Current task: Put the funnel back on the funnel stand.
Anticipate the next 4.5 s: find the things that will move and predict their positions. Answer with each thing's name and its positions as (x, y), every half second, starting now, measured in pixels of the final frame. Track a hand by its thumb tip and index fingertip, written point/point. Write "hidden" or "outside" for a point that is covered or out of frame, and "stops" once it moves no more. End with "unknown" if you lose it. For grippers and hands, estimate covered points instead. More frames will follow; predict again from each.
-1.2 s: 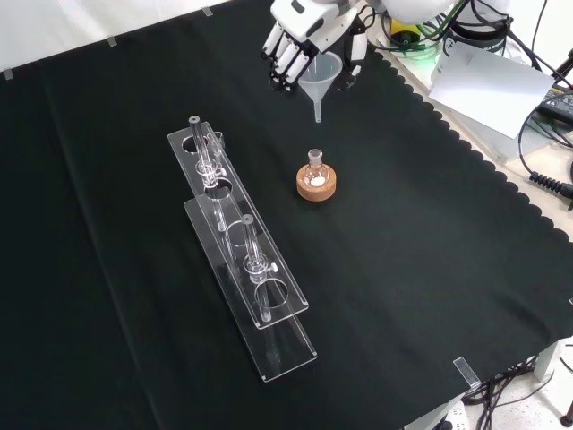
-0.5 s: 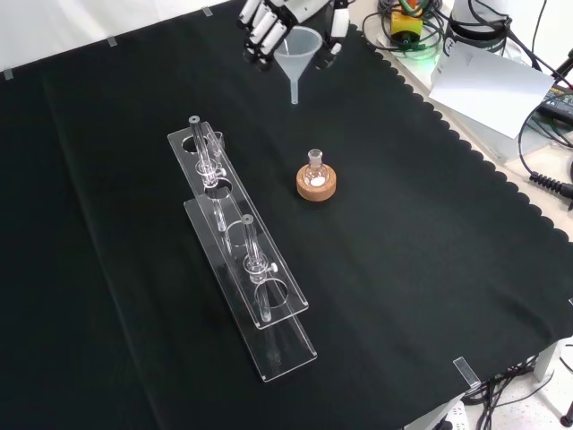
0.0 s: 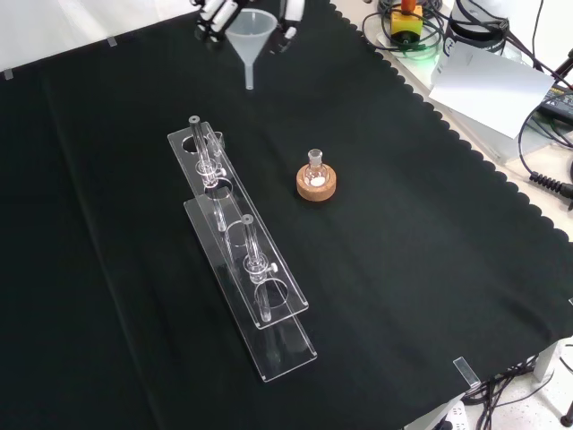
translucent plastic funnel: (250, 36) (207, 49) (198, 78) (196, 88) (193, 98) (189, 109) (188, 124) (189, 131) stops
five-fingered robot hand: (275, 51)/(216, 48) (234, 64)/(170, 59) (226, 92)/(161, 94) (223, 101)/(160, 104) (219, 111)/(157, 114) (217, 121)/(155, 125) (215, 132)/(150, 138) (228, 132)/(149, 137) (251, 109)/(168, 108) (275, 75)/(197, 66)

